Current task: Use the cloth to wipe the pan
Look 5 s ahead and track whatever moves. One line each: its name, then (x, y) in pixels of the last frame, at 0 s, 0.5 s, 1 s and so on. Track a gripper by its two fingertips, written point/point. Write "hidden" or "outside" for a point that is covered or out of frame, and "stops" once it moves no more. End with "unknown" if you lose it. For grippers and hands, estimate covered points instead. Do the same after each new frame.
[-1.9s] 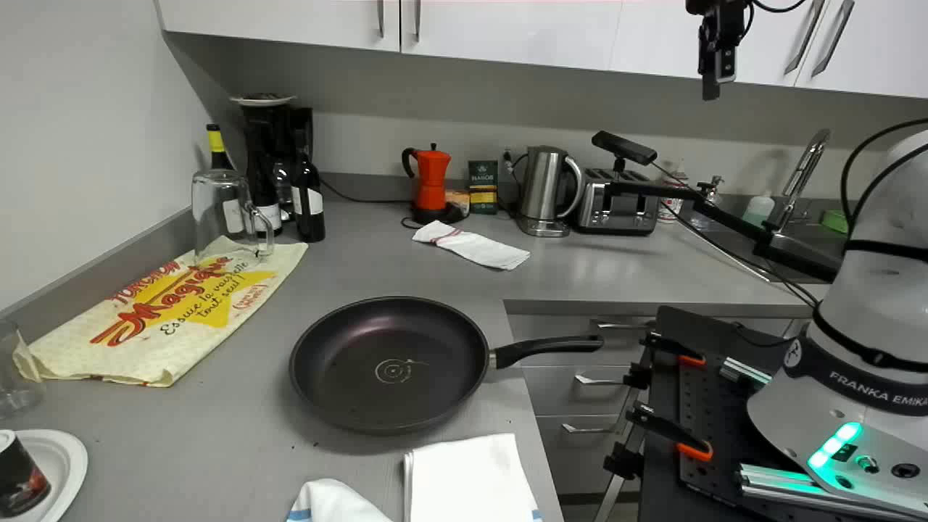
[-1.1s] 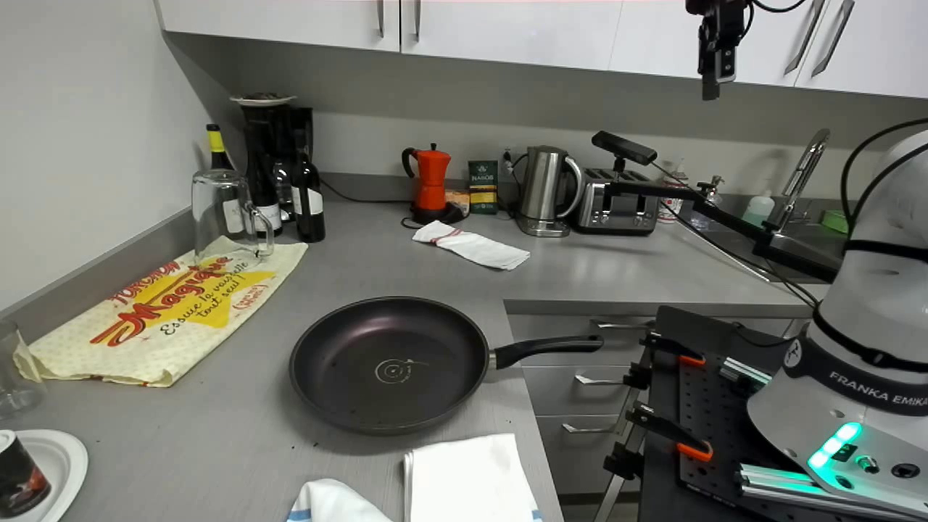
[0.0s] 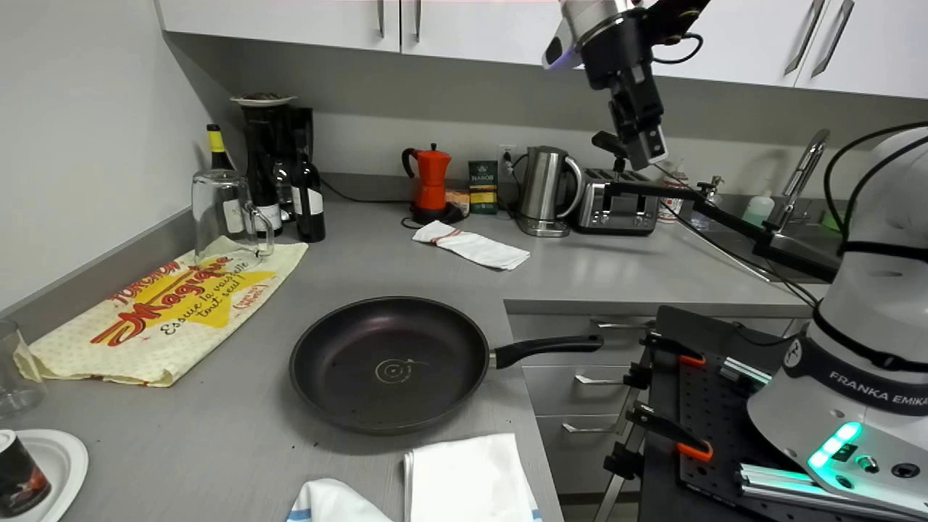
gripper: (641, 168)/(656, 164) (564, 247)/(568, 254) (492, 309)/(477, 327) (435, 349)/(416, 383) (419, 388)/(405, 441) (404, 407)/(382, 466) (399, 439)/(371, 504) (385, 460)/outside (400, 498)/outside outside outside

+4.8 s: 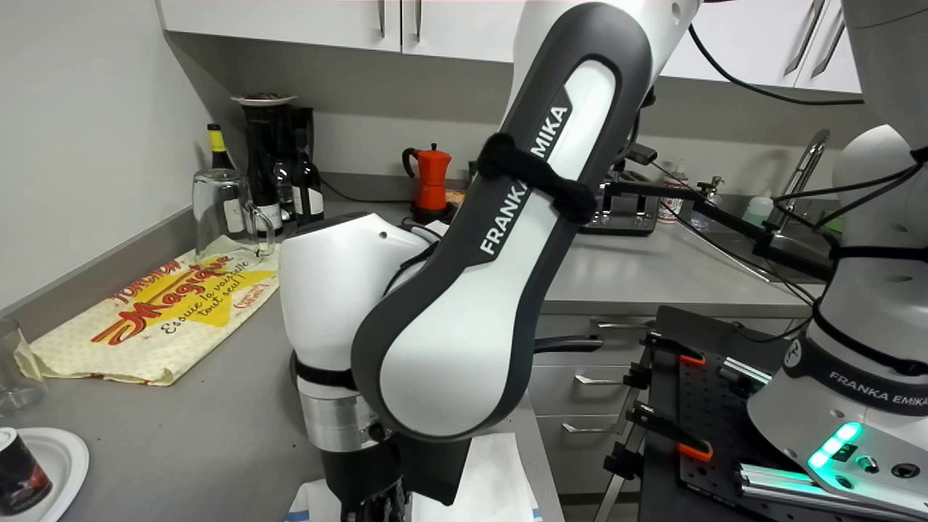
white cloth with blue stripes: (338, 507) (351, 500) (360, 459) (378, 332) (416, 271) (422, 278) (415, 301) (405, 304) (413, 319) stops
gripper: outside outside (380, 462)/(372, 473) (381, 321)/(374, 326) (429, 255)/(424, 257) (436, 275)/(432, 278) (422, 296)/(418, 300) (414, 299)/(411, 304) (423, 316)/(421, 322) (430, 320)/(428, 327) (432, 318)/(430, 325)

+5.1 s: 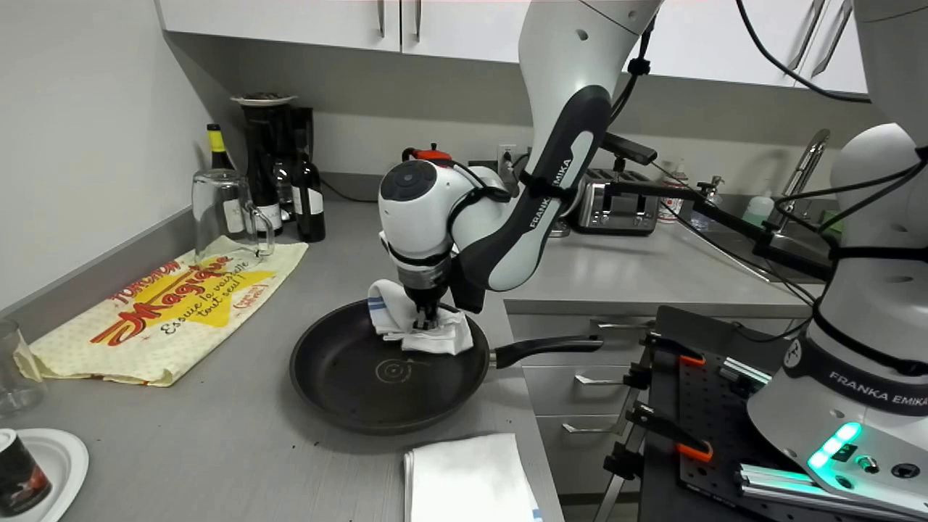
white cloth with blue stripes: (419, 320) (420, 326) (410, 349) (398, 378) (393, 390) (393, 400) (377, 389) (355, 376) (373, 439) (388, 497) (383, 513)
gripper: (432, 318)/(430, 325) (432, 329)/(429, 336) (424, 345)/(419, 351) (416, 372)/(410, 377) (412, 394)/(405, 400) (409, 402)/(401, 407) (394, 386)/(385, 390) (362, 357)/(352, 361) (369, 416)/(359, 425) (407, 517)/outside outside

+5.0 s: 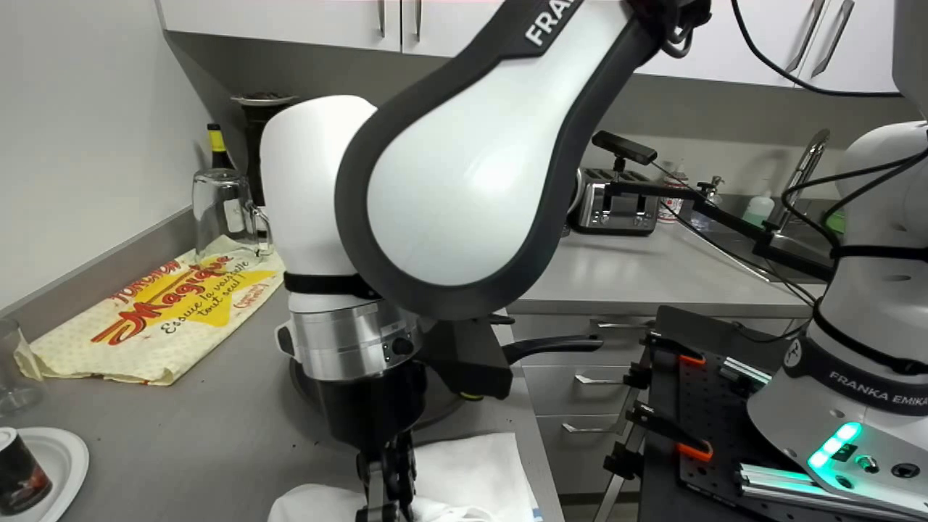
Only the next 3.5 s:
white cloth with blue stripes: (383, 513) (371, 501) (368, 496) stops
gripper: outside (380, 508)/(377, 521) (356, 464)/(345, 494) (383, 421)/(361, 473) (437, 340)/(420, 374) (537, 264)/(536, 285) (651, 195)/(686, 199) unknown

